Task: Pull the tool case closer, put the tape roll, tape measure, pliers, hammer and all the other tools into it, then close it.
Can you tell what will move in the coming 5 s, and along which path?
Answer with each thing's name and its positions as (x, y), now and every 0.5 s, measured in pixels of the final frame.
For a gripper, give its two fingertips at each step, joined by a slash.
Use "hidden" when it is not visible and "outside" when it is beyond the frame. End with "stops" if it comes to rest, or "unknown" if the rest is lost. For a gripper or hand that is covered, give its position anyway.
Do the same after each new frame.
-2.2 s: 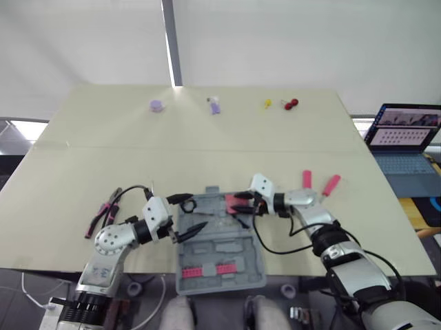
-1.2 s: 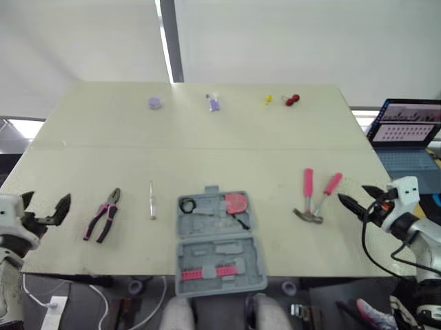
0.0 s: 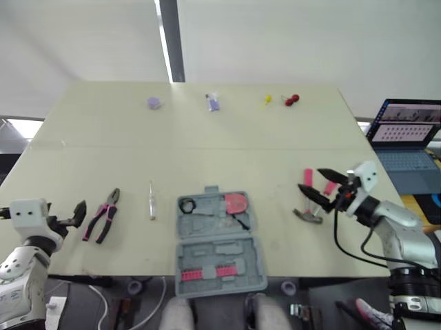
pink and black pliers: (104, 215) (104, 215) (104, 215) (105, 215) (119, 191) (162, 184) (212, 199) (213, 199) (215, 199) (217, 198) (219, 199)
left gripper: (50, 203)/(85, 200) (86, 208)/(116, 206) (90, 210)/(116, 207) (94, 211)/(116, 208) (112, 186)/(131, 190) (159, 175)/(171, 187) (211, 188)/(218, 204) (216, 189)/(222, 205) (220, 188)/(225, 207) (222, 185)/(224, 213) (216, 187)/(219, 217)
right gripper: (317, 169)/(298, 184) (232, 171)/(230, 205) (227, 170)/(226, 205) (222, 169)/(221, 205) (222, 164)/(221, 198) (225, 167)/(223, 199) (227, 180)/(227, 207) (228, 186)/(227, 205) (229, 190)/(228, 203) (230, 190)/(230, 202) (232, 191)/(232, 203)

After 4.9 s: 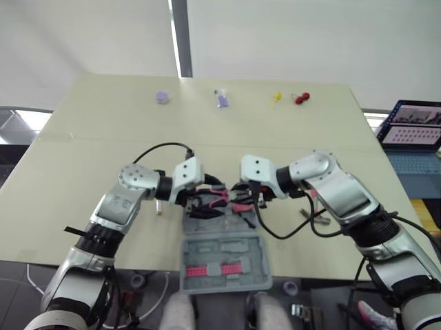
pink and black pliers: (218, 198) (223, 202) (223, 208) (216, 214) (212, 215) (210, 216) (209, 216) (207, 217) (206, 218) stops
clear tester screwdriver: (158, 197) (158, 197) (156, 198) (153, 199) stops
left gripper: (223, 184)/(225, 213) (189, 202)/(196, 235) (163, 218)/(176, 251) (151, 228)/(168, 258) (151, 228)/(168, 257) (150, 229)/(168, 258) (150, 228)/(167, 257) (150, 227)/(167, 255) (150, 226)/(167, 254) (151, 225)/(168, 253) (152, 224)/(170, 251)
right gripper: (231, 190)/(230, 202) (236, 193)/(237, 204) (237, 199)/(237, 210) (231, 207)/(230, 216) (225, 208)/(223, 217) (222, 208)/(221, 217) (220, 209)/(219, 217) (218, 209)/(217, 217) (217, 210)/(216, 218) (212, 207)/(210, 217) (205, 204)/(203, 216)

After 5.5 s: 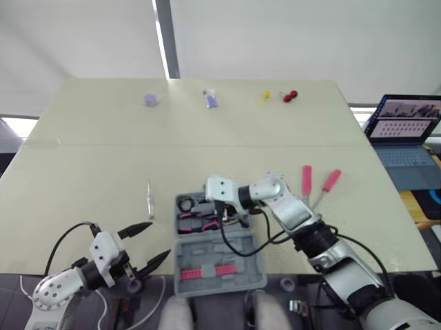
left gripper: (153, 223)/(171, 250) (154, 222)/(172, 249) (154, 222)/(172, 249) (150, 215)/(170, 239) (143, 203)/(165, 223) (68, 201)/(100, 207) (47, 202)/(81, 203) (102, 202)/(119, 209) (134, 212)/(145, 219) (158, 225)/(164, 230) (181, 238)/(184, 240)
right gripper: (198, 201)/(196, 215) (201, 212)/(200, 216) (202, 214)/(201, 218) (213, 202)/(210, 211) (229, 181)/(223, 197) (323, 191)/(304, 203) (364, 203)/(340, 212) (344, 197)/(324, 211) (313, 206)/(299, 217) (283, 220)/(275, 227) (253, 234)/(251, 237)

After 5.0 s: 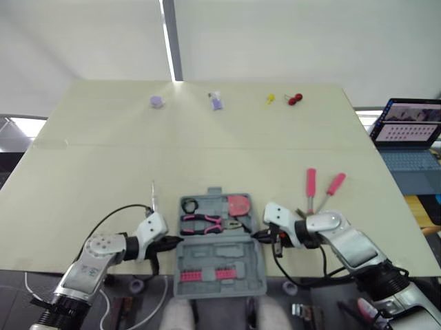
grey tool case: (219, 245) (221, 234) (222, 226) (222, 220) (222, 218) stops
pink and black pliers: (210, 225) (212, 215) (214, 207) (215, 202) (215, 200) stops
black tape roll: (189, 206) (194, 196) (197, 189) (198, 184) stops
pink tape measure: (238, 206) (241, 198) (243, 192) (244, 187) (243, 185) stops
left gripper: (181, 238)/(184, 240) (185, 227)/(187, 229) (187, 217)/(190, 219) (188, 211)/(191, 213) (188, 210)/(191, 212) (189, 209)/(192, 210) (189, 208)/(192, 209) (189, 208)/(192, 209) (186, 209)/(189, 210) (181, 210)/(184, 211) (131, 210)/(143, 210)
right gripper: (253, 234)/(251, 237) (254, 225)/(252, 227) (254, 219)/(252, 220) (254, 214)/(252, 215) (254, 212)/(252, 213) (254, 210)/(252, 211) (254, 209)/(252, 210) (254, 209)/(252, 210) (256, 210)/(254, 211) (264, 210)/(261, 212) (304, 207)/(294, 209)

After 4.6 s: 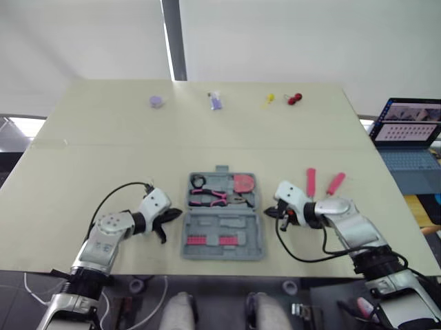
clear tester screwdriver: (154, 201) (154, 202) (153, 202) (152, 202) (153, 201) (154, 201) (154, 201) (154, 201) (153, 197) (151, 188) (148, 178)
left gripper: (180, 210)/(183, 212) (119, 210)/(134, 209) (59, 210)/(85, 207) (19, 207)/(54, 203) (64, 196)/(99, 192) (109, 185)/(143, 182) (125, 187)/(158, 185) (133, 193)/(164, 191) (140, 192)/(167, 191) (146, 182)/(162, 183) (152, 171)/(158, 174)
right gripper: (266, 210)/(263, 212) (313, 206)/(301, 208) (361, 203)/(340, 204) (386, 196)/(359, 200) (322, 176)/(304, 190) (258, 155)/(249, 181) (242, 151)/(235, 181) (239, 151)/(232, 182) (238, 152)/(232, 185) (242, 157)/(237, 191) (247, 162)/(242, 197)

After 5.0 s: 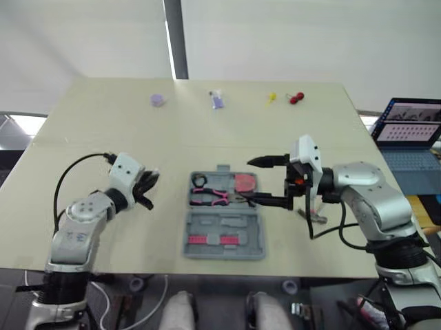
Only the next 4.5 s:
clear tester screwdriver: (148, 178) (170, 190) (191, 202) (213, 214) (217, 213) (221, 213) stops
left gripper: (152, 171)/(158, 174) (171, 185)/(176, 188) (190, 199)/(194, 202) (209, 212)/(212, 217) (213, 212)/(215, 216) (217, 212)/(219, 216) stops
right gripper: (247, 162)/(242, 197) (255, 171)/(251, 205) (264, 181)/(259, 214) (272, 190)/(268, 222) (273, 191)/(269, 224) (274, 193)/(269, 225) stops

